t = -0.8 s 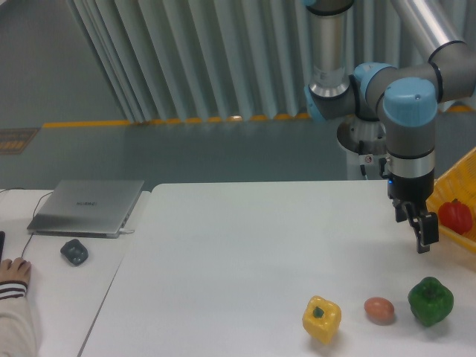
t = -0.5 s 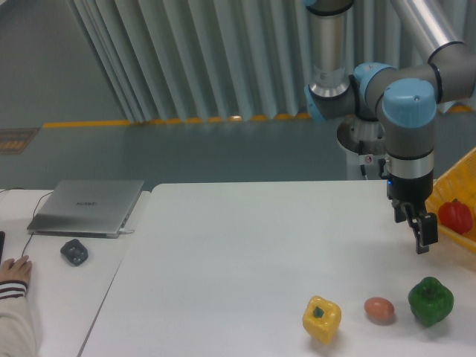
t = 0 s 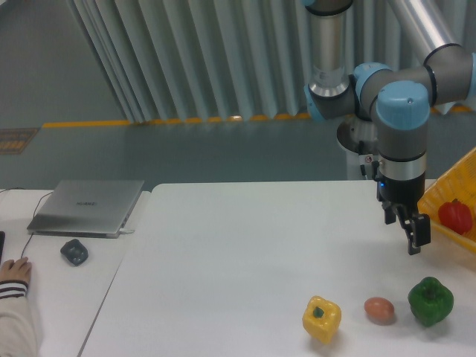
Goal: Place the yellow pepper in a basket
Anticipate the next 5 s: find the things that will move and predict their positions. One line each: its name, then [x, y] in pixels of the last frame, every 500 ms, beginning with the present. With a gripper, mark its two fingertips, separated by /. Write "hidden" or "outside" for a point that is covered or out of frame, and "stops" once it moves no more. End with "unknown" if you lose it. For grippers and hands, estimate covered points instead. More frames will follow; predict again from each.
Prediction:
yellow bell pepper: [322, 319] [322, 319] [322, 319] [322, 319] [322, 319] [322, 319] [322, 319] [322, 319] [319, 319] [318, 315] [340, 288]
gripper: [414, 252]/[391, 224] [394, 261]/[367, 235] [376, 276]/[342, 254] [357, 283]/[319, 267] [345, 305]/[305, 290] [344, 307]/[304, 293] [344, 313]/[304, 298] [342, 316]/[303, 301] [339, 317]/[301, 302] [329, 315]/[309, 307] [341, 295]/[322, 286]

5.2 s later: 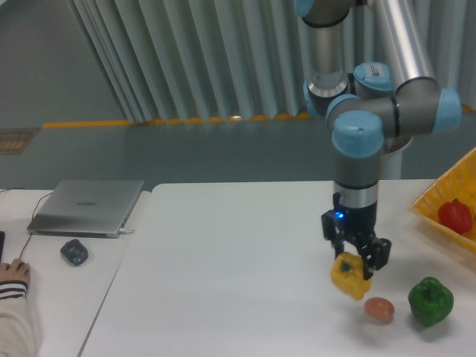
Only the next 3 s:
yellow bell pepper: [351, 275] [389, 245] [431, 217] hidden hidden hidden hidden
gripper: [359, 278]/[341, 267] [395, 250]/[380, 236] [439, 220]/[432, 203] outside/[473, 195] outside outside outside

